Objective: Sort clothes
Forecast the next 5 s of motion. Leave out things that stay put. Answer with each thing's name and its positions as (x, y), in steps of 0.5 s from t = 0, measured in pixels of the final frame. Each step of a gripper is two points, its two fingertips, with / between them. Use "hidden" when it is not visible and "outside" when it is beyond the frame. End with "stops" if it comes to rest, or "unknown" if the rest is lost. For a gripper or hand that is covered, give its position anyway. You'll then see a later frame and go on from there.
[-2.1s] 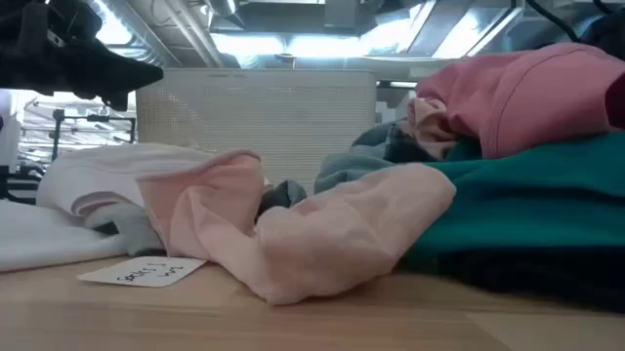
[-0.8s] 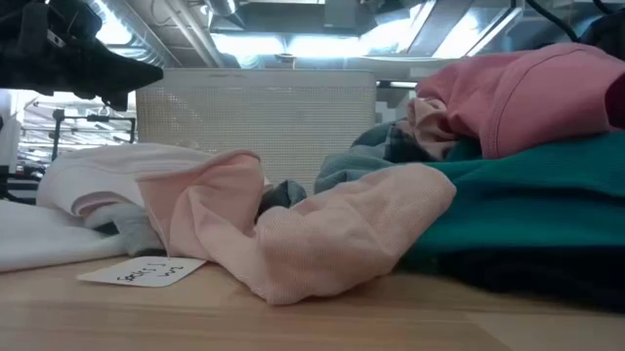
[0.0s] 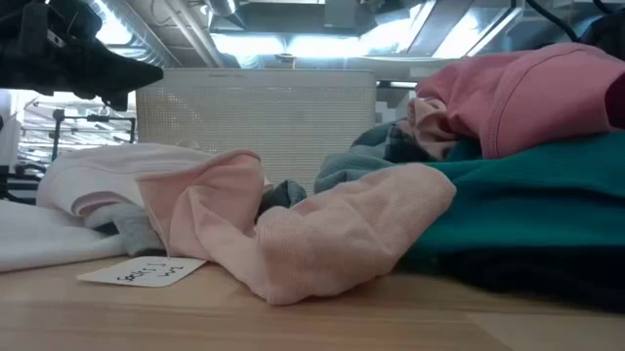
robot's left gripper: (162, 76)/(162, 76) (162, 76)/(162, 76) (163, 77)/(163, 77) (162, 68)/(162, 68) (157, 24)/(157, 24) outside (171, 3)/(171, 3) (46, 108)/(46, 108) outside outside outside

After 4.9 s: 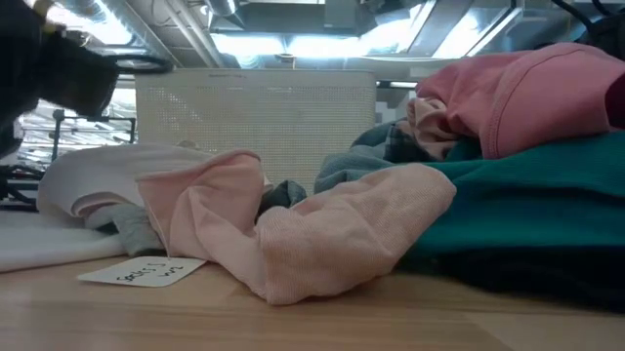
white sock: (57, 240) (56, 239) (61, 227) (99, 175) (173, 106) (252, 69) (293, 44) (274, 43) (259, 45) (258, 59) (228, 76)
gray sock: (137, 225) (137, 225) (148, 221) (172, 179) (171, 130) (181, 147) (219, 159) stops
pale pink sock: (125, 181) (124, 181) (121, 173) (93, 151) (51, 160) (54, 199) (64, 204) stops
peach sock with tag: (297, 227) (297, 228) (310, 228) (333, 229) (339, 230) (329, 232) (320, 235) stops
robot's left gripper: outside outside outside (105, 81)/(104, 80) outside outside outside outside outside (255, 28)/(267, 21) (227, 46)/(238, 40)

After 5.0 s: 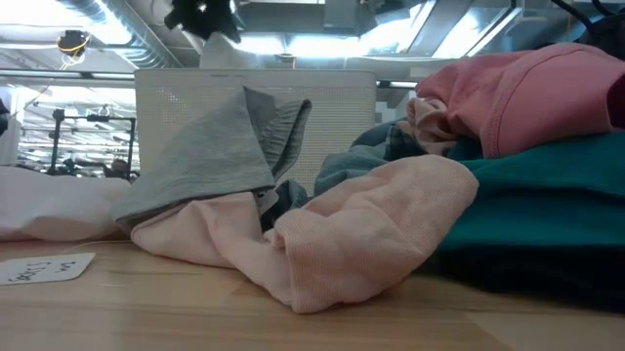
gray sock: (221, 159) (221, 159) (221, 159) (221, 159) (221, 160) (225, 158) (248, 126) (263, 83) (266, 21) (262, 26) (249, 37)
robot's left gripper: (227, 46)/(238, 40) (214, 31)/(225, 18) outside (211, 31)/(218, 10) (232, 86)/(247, 80) (230, 131)/(242, 134) (242, 120)/(242, 120) outside outside outside outside
robot's right gripper: (473, 120)/(473, 120) (473, 120)/(473, 120) (473, 120)/(473, 120) (473, 121)/(473, 120) (473, 121)/(473, 121) (473, 122)/(473, 121) (473, 121)/(473, 121) (473, 121)/(473, 121) (473, 122)/(473, 121) (472, 133)/(472, 133) (472, 135)/(472, 134)

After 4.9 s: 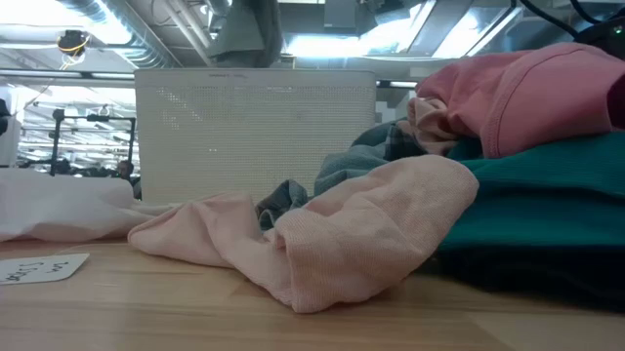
gray sock: (246, 35) (260, 47) (259, 57) hidden hidden hidden hidden hidden hidden hidden hidden
pale pink sock: (64, 205) (64, 205) (64, 205) (64, 205) (64, 205) (64, 205) (64, 205) (64, 205) (66, 212) (76, 208) (172, 144)
robot's left gripper: outside (247, 12)/(253, 12) (242, 23)/(256, 20) (214, 48)/(229, 47) (222, 25)/(232, 15) (152, 24)/(155, 4) (66, 111)/(73, 106) (57, 177)/(67, 176) (60, 219)/(69, 219) (84, 213)/(83, 212) (207, 117)/(206, 115)

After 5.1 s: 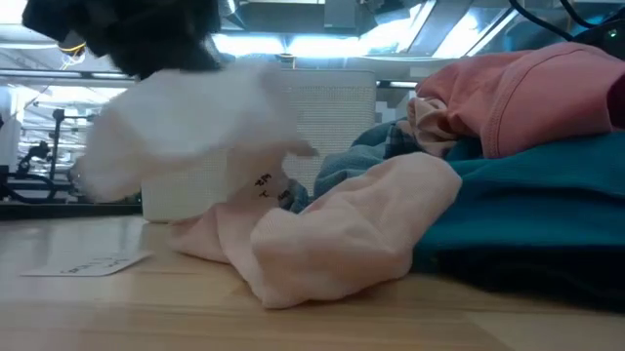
pale pink sock: (195, 129) (289, 34) (290, 33) hidden hidden hidden hidden hidden hidden hidden hidden
peach sock with tag: (322, 232) (322, 233) (322, 233) (322, 233) (322, 233) (322, 233) (326, 232) (331, 232) (336, 229) (328, 222) (294, 161)
robot's left gripper: (230, 91)/(229, 87) outside outside (264, 46)/(269, 45) (254, 59)/(268, 58) outside (242, 35)/(237, 9) (209, 194)/(205, 194) (242, 264)/(245, 275) (229, 241)/(229, 241) (273, 54)/(273, 54)

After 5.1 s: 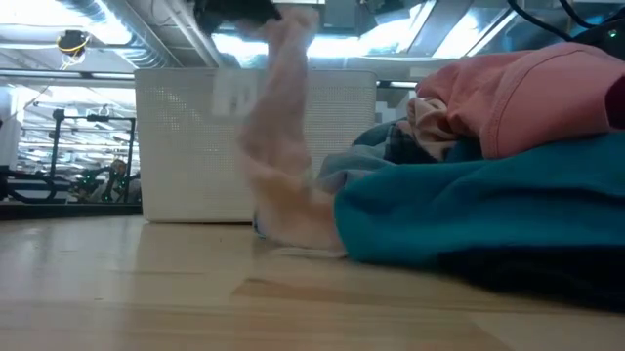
peach sock with tag: (285, 141) (305, 83) (269, 35) hidden hidden hidden hidden hidden hidden hidden hidden
robot's left gripper: (282, 29)/(282, 29) outside outside (258, 22)/(259, 22) (242, 79)/(251, 78) (273, 48)/(281, 40) (283, 4)/outside outside outside outside outside
robot's right gripper: (472, 142)/(472, 141) (472, 142)/(472, 142) (472, 142)/(472, 142) (472, 142)/(472, 142) (472, 147)/(472, 147) (473, 148)/(472, 148) (470, 144)/(470, 143) (470, 144)/(470, 143) (467, 121)/(467, 121) (459, 48)/(458, 48) outside

